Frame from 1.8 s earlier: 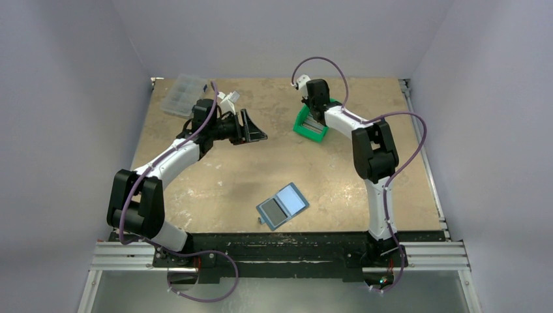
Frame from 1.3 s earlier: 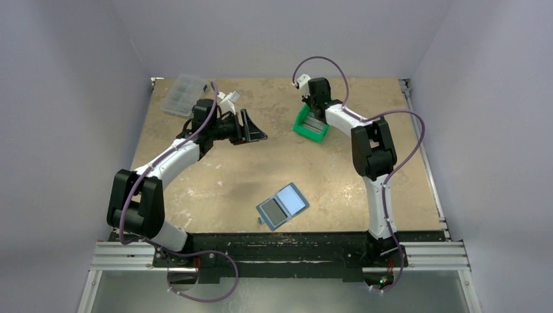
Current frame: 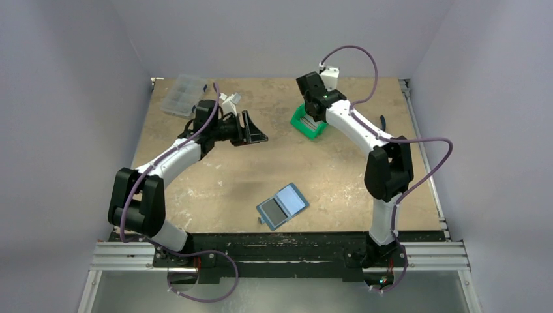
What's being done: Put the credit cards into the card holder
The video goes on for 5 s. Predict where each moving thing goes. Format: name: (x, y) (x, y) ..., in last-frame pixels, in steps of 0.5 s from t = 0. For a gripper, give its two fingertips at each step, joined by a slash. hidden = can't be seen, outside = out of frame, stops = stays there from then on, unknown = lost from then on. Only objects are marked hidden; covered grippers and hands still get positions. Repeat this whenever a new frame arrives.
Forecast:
grey credit card with black stripe: hidden hidden (302, 153) (291, 181) (291, 185) (290, 188) (281, 191) (274, 197) (274, 208) stops
robot's left gripper: (260, 140)/(267, 138) (261, 144)/(269, 142) (265, 150)/(273, 149) (275, 173)/(281, 172) (280, 199)/(288, 196) (284, 197)/(286, 195) (287, 193)/(287, 193) (273, 202)/(273, 202) (273, 217)/(273, 217) (275, 219)/(275, 219) (277, 220)/(277, 220)
robot's right gripper: (326, 108)/(326, 108) (324, 121)/(325, 121) (301, 148)/(301, 148) (290, 176)/(290, 176) (292, 188)/(292, 187) (289, 185)/(289, 185) (288, 184)/(288, 184) (291, 190)/(292, 190) (293, 195)/(293, 195) stops

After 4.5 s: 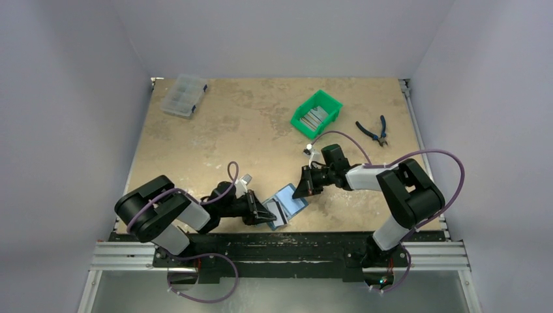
grey credit card with black stripe: (276, 213) (277, 210) (278, 208) (279, 205) (280, 204) (283, 202) (288, 199) (290, 200) (290, 201) (291, 201) (287, 205)
robot's left gripper: (276, 219)/(276, 219) (277, 220)/(277, 220) (276, 218)/(276, 218) (279, 210)/(279, 210) (280, 210)/(280, 210) (284, 209)/(284, 209) (289, 205)/(289, 205) (289, 204)/(294, 199) (287, 204)/(297, 196) (288, 204)/(301, 193) (279, 207)/(297, 194)

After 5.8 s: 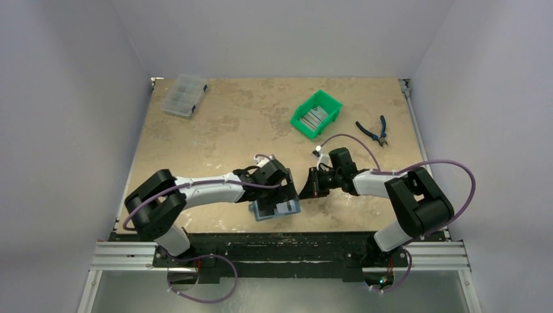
robot's left gripper: (277, 206)/(298, 199) (267, 204)/(286, 203) (271, 206)/(272, 206) (269, 208)/(269, 208) (270, 208)/(270, 208) (269, 209)/(269, 209) (268, 209)/(268, 209) (268, 209)/(268, 209) (267, 209)/(271, 209) (273, 207)/(275, 207) (281, 201)/(281, 201)
robot's right gripper: (298, 197)/(299, 198) (297, 194)/(301, 194) (289, 201)/(292, 202) (282, 203)/(286, 204) (280, 206)/(284, 207) (279, 208)/(283, 209) (280, 209)/(285, 210) (277, 210)/(281, 211) (278, 210)/(278, 210) (291, 206)/(291, 206) (291, 205)/(291, 205)

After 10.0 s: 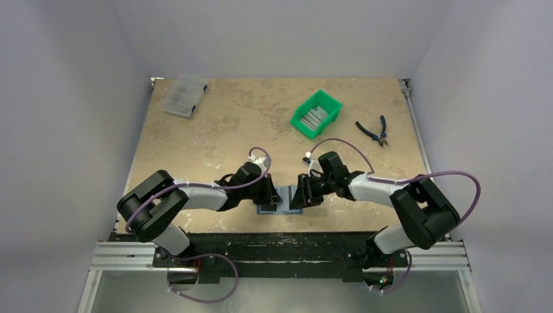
grey credit card with black stripe: (287, 199) (283, 198) (282, 198) (280, 198) (276, 197) (272, 197) (268, 199) stops
robot's left gripper: (281, 201)/(281, 201) (280, 202)/(280, 202) (278, 203)/(278, 203) (279, 203)/(279, 203) (277, 203)/(278, 203) (257, 195)/(267, 195) (237, 135)/(257, 135) (264, 117)/(283, 120) (258, 120)/(276, 123) stops
robot's right gripper: (289, 207)/(295, 207) (284, 206)/(290, 206) (282, 204)/(289, 204) (283, 205)/(291, 205) (279, 202)/(287, 202) (268, 197)/(276, 196) (281, 177)/(289, 177) (304, 112)/(320, 111) (313, 107)/(324, 104) (319, 111)/(328, 107) (316, 112)/(325, 109)

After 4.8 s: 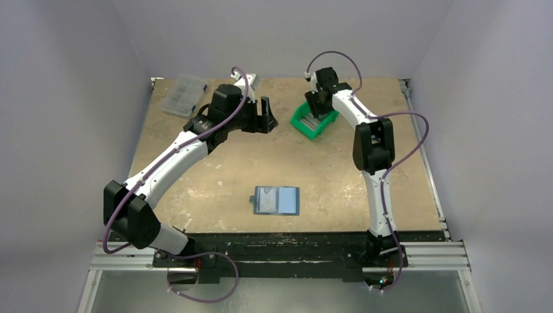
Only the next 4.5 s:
robot's right gripper: (315, 115)/(325, 111) (315, 111)/(326, 107) (316, 113)/(325, 108) (320, 110)/(324, 108) (326, 101)/(329, 100) (320, 105)/(330, 100) (319, 110)/(330, 104) (325, 109)/(330, 106) (328, 102)/(332, 100) (311, 114)/(324, 107)

